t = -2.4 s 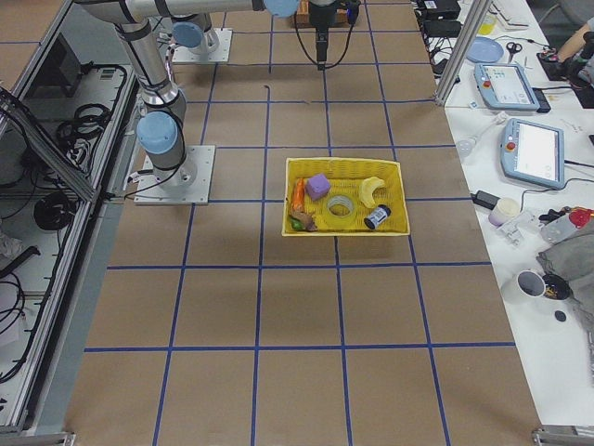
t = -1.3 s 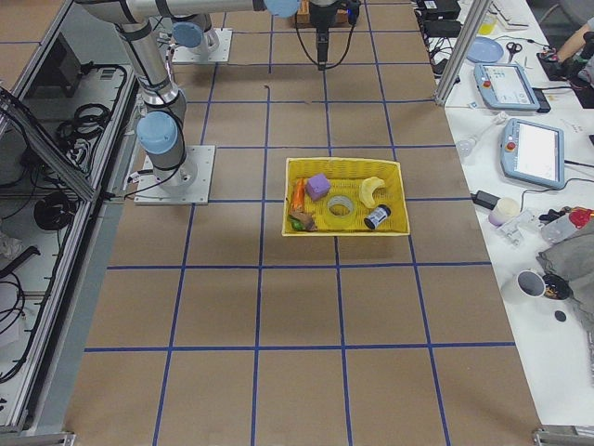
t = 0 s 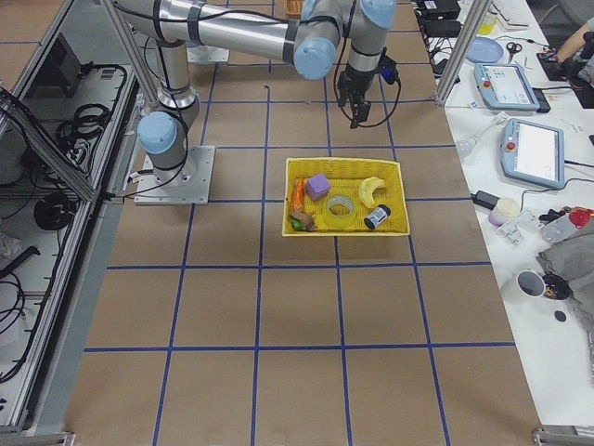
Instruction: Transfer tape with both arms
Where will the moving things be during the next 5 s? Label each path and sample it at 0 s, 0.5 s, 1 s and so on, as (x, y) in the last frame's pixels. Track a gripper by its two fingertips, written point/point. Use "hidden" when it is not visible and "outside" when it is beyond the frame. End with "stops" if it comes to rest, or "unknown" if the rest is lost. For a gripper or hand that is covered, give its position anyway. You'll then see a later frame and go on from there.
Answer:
yellow tape roll: (340, 211) (340, 211) (340, 211) (340, 211) (340, 210) (345, 204) (352, 178) (349, 144) (346, 110) (346, 94) (351, 97)
robot's right gripper: (342, 107)/(353, 128) (348, 173)/(364, 194) (343, 199)/(358, 219) (340, 207)/(352, 224) (343, 214)/(351, 224) (350, 215)/(354, 219) (366, 192)/(370, 197) (375, 139)/(378, 143) (357, 104)/(358, 108) (349, 97)/(350, 100) (357, 101)/(359, 104)

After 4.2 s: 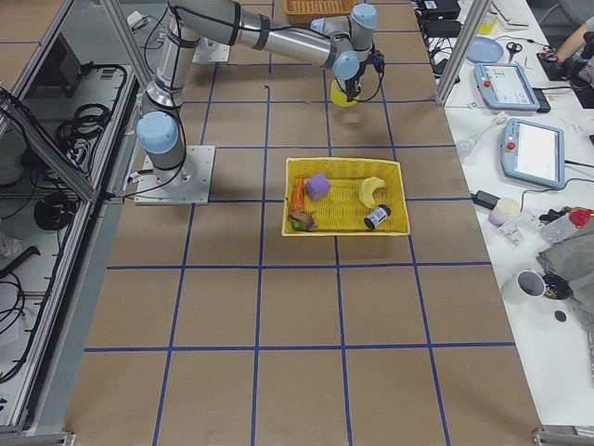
yellow tape roll: (344, 93) (348, 96) (353, 99) (354, 99) (354, 99) (354, 99) (354, 99) (354, 99) (354, 98) (358, 75) (363, 53)
robot's left gripper: outside outside outside outside outside/(336, 3) (352, 21)/(355, 31) (360, 56)/(363, 66) (355, 78)/(360, 87) (354, 87)/(358, 95) (357, 87)/(358, 89) (363, 51)/(364, 53)
robot's right gripper: (349, 97)/(350, 101) (353, 99)/(355, 102) (357, 102)/(358, 106) (358, 89)/(362, 102) (355, 64)/(359, 81) (334, 50)/(336, 69) (329, 49)/(331, 68) stops

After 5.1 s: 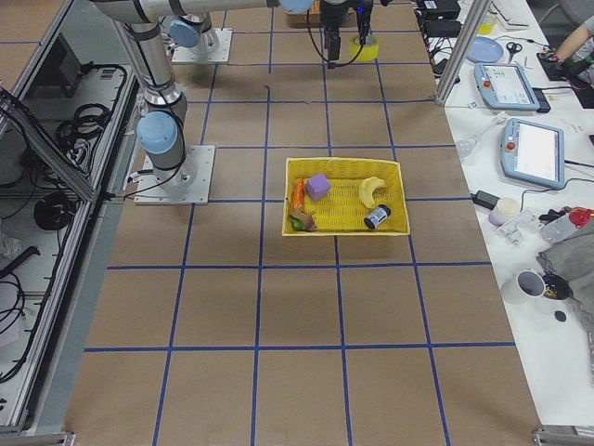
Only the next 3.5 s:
robot's left gripper: (363, 40)/(364, 42) outside outside outside outside outside outside outside

